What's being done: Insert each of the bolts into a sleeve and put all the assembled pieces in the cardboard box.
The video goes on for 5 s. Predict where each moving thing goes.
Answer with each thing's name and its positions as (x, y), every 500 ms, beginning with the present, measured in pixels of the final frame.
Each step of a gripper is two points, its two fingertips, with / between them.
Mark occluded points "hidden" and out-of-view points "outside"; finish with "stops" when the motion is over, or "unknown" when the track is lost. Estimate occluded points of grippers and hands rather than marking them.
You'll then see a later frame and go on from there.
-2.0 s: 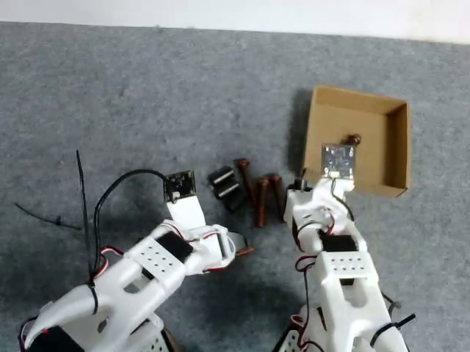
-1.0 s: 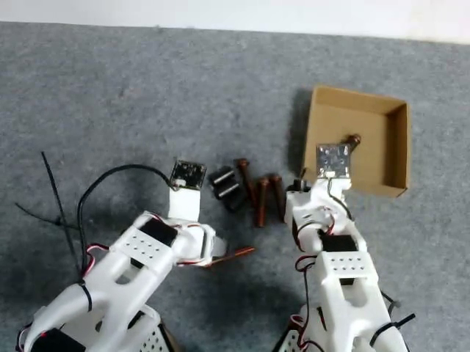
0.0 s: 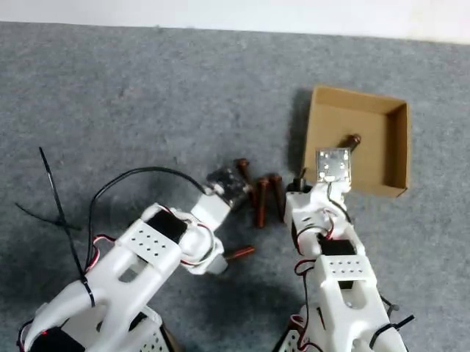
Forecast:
copper bolt: (228, 257) (228, 257) (228, 256) (228, 256) (227, 252) (224, 244) (186, 213) (167, 186) (169, 188) (179, 207) (180, 210)
left gripper: (206, 242)/(225, 268) (205, 248)/(217, 273) (207, 248)/(218, 270) (206, 248)/(217, 270) (206, 247)/(212, 262) (205, 239)/(207, 250) (168, 213)/(173, 223) (151, 192)/(159, 199) (152, 193)/(160, 201) (161, 207)/(166, 218) (162, 209)/(167, 220)

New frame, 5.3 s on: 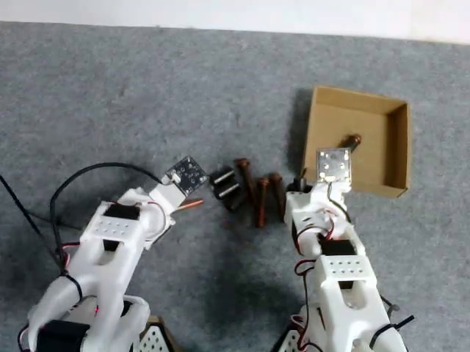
copper bolt: (178, 209) (179, 209) (179, 208) (179, 208) (179, 208) (178, 204) (175, 198) (174, 194) stops
left gripper: (162, 208)/(166, 219) (159, 208)/(167, 222) (134, 198)/(162, 193) (157, 209)/(189, 197) (166, 215)/(199, 203) (167, 214)/(198, 201) (165, 209)/(189, 193) (162, 204)/(183, 187) (160, 201)/(179, 186) (161, 199)/(175, 186) (161, 197)/(171, 186)

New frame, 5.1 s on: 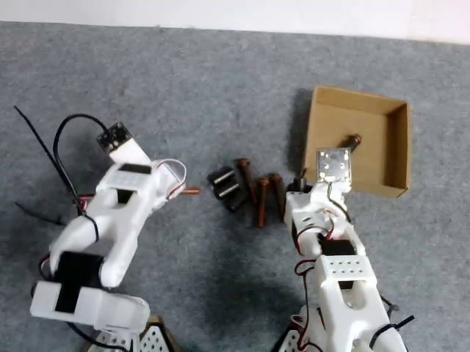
copper bolt: (173, 191) (165, 194) (158, 197) (150, 199) (145, 174) (142, 170) (168, 180) (184, 193) (199, 205) (206, 211) (186, 197)
left gripper: (162, 197)/(170, 186) (155, 198)/(164, 189) (149, 199)/(159, 191) (143, 201)/(153, 194) (139, 172)/(148, 165) (137, 167)/(146, 160) (162, 178)/(173, 172) (177, 189)/(188, 184) (191, 201)/(202, 196) (198, 206)/(209, 202) (180, 195)/(191, 188)
right gripper: (303, 172)/(311, 174) (303, 172)/(311, 174) (303, 172)/(311, 174) (303, 172)/(311, 174) (303, 172)/(311, 174) (250, 203)/(257, 200) (225, 217)/(231, 213) (223, 219)/(230, 214) (222, 220)/(228, 216) stops

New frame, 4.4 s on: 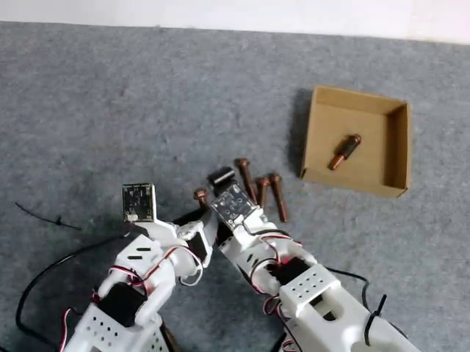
copper bolt: (211, 215) (184, 196) (193, 203) (204, 208) (202, 207) (200, 206) (186, 200) (182, 196) (182, 194) (181, 193) (174, 190)
left gripper: (203, 210)/(214, 205) (178, 194)/(189, 187) (187, 199)/(198, 193) (197, 204)/(208, 198) (195, 203)/(206, 197) (193, 202)/(204, 196) (179, 196)/(190, 190) (175, 193)/(186, 187) (175, 191)/(186, 185) (175, 189)/(185, 182) (168, 187)/(178, 180)
right gripper: (220, 221)/(227, 217) (220, 221)/(227, 217) (221, 223)/(228, 219) (216, 222)/(223, 218) (212, 215)/(219, 211) (211, 212)/(218, 208) (210, 211)/(217, 208) (208, 209)/(214, 206) (205, 207)/(211, 204) (202, 205)/(208, 201) (200, 208)/(206, 204)

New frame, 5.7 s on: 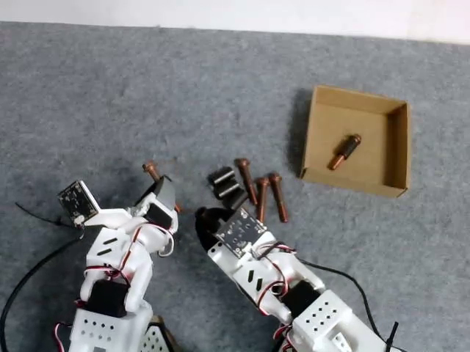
right gripper: (198, 214)/(204, 209) (221, 235)/(233, 226) (232, 231)/(251, 218) (230, 210)/(249, 197) (231, 211)/(249, 199) (234, 218)/(252, 207) (224, 199)/(242, 187) (224, 196)/(241, 184) stops

